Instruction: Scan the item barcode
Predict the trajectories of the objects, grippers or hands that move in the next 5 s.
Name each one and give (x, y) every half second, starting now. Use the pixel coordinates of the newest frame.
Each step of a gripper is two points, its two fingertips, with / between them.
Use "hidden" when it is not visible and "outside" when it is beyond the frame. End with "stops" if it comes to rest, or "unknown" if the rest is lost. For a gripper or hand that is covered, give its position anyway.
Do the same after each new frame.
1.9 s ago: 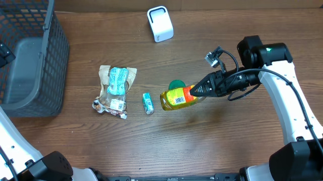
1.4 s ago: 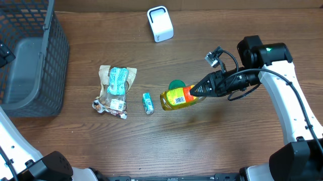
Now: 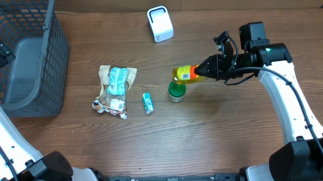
yellow liquid bottle: (191, 74) (207, 40) (181, 33) (163, 20) hidden hidden (159, 5) (162, 6) (163, 6) hidden hidden
robot's right gripper: (198, 72)/(203, 72) (213, 41)/(221, 42) (183, 32)/(191, 28) (167, 24)/(173, 18) (163, 6)/(167, 0) (164, 9)/(167, 3) (161, 11)/(165, 6) (161, 14)/(165, 9) (162, 15)/(165, 9) (169, 17)/(173, 12) (221, 31)/(229, 29)

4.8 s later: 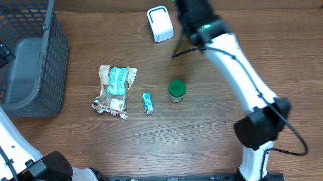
yellow liquid bottle: hidden (239, 47) (244, 62) (247, 71) stops
robot's right gripper: (198, 16)/(205, 12) (239, 46)/(246, 47) (250, 57)/(258, 59) (245, 68)/(252, 69) (239, 65)/(260, 70) (237, 33)/(259, 37) (183, 56)/(207, 53) (166, 67)/(190, 61) (166, 68)/(190, 61) (167, 68)/(191, 62) (162, 58)/(186, 52)

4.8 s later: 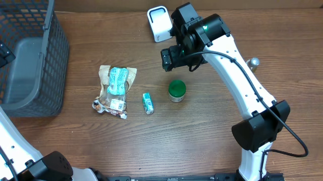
robot's right gripper: (166, 67)/(190, 61) (162, 58)/(186, 51) (162, 58)/(186, 51) (162, 58)/(186, 51) (162, 58)/(186, 51) (162, 58)/(186, 51) (162, 58)/(186, 51) (167, 68)/(191, 62) (169, 78)/(194, 75) (169, 88)/(192, 87) (166, 89)/(188, 87)

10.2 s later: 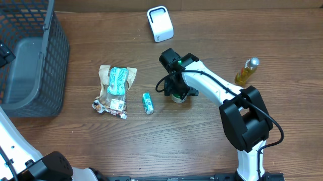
green-lidded white jar: (179, 92) (179, 92) (179, 92) (179, 92) (179, 92) (179, 93) (179, 93) (179, 93) (179, 96) (177, 100) (176, 104)
robot's right gripper: (172, 93)/(190, 92) (172, 93)/(190, 92) (173, 93)/(189, 93) (173, 93)/(188, 93) (173, 94)/(188, 94) (171, 94)/(187, 94) (172, 94)/(188, 95) (173, 95)/(187, 96) (177, 99)/(191, 99) (178, 97)/(192, 97) (171, 103)/(185, 105)

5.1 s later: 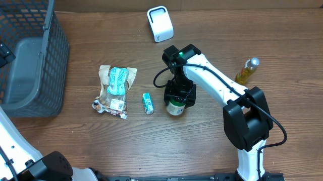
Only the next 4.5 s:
green-lidded white jar: (176, 105) (170, 110) (164, 115) (161, 116) (159, 116) (158, 116) (157, 116) (161, 105) (169, 88) (176, 75)
robot's right gripper: (169, 105)/(184, 107) (161, 112)/(175, 116) (155, 115)/(170, 122) (152, 115)/(166, 123) (151, 116)/(165, 124) (151, 116)/(164, 124) (149, 115)/(163, 124) (153, 113)/(167, 120) (165, 101)/(179, 103) (167, 68)/(182, 68)

